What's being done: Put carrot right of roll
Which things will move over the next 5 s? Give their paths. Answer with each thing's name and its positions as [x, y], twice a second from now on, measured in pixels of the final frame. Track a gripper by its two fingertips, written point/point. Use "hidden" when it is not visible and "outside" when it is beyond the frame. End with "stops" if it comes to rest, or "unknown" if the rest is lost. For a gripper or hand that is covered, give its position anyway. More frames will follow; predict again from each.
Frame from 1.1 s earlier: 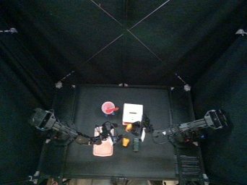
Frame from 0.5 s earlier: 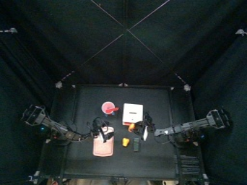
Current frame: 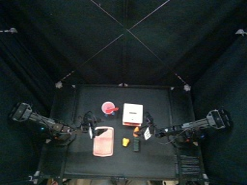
orange toy carrot: [136, 132] [143, 139] [146, 143] [146, 144] [145, 144] [144, 144] [143, 145] [142, 145] [142, 146] [144, 145] [146, 145]
robot's right gripper: [135, 133]/[138, 129] [141, 141]/[145, 138] [145, 143]/[149, 141] [143, 145]/[148, 143] [143, 145]/[149, 142] [143, 145]/[149, 142] [142, 145]/[147, 142] [141, 144]/[147, 141] [139, 145]/[145, 142] [141, 144]/[147, 142] [144, 143]/[150, 141]

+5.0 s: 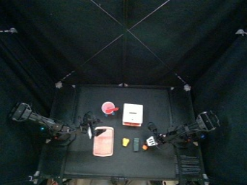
robot's right gripper: [144, 143]/[150, 141] [143, 143]/[149, 140] [141, 142]/[148, 140] [141, 143]/[146, 140] [138, 150]/[143, 147] [139, 152]/[143, 148] [139, 152]/[143, 148] [139, 145]/[144, 141] [140, 143]/[144, 139] [139, 139]/[144, 134] [139, 131]/[143, 126]

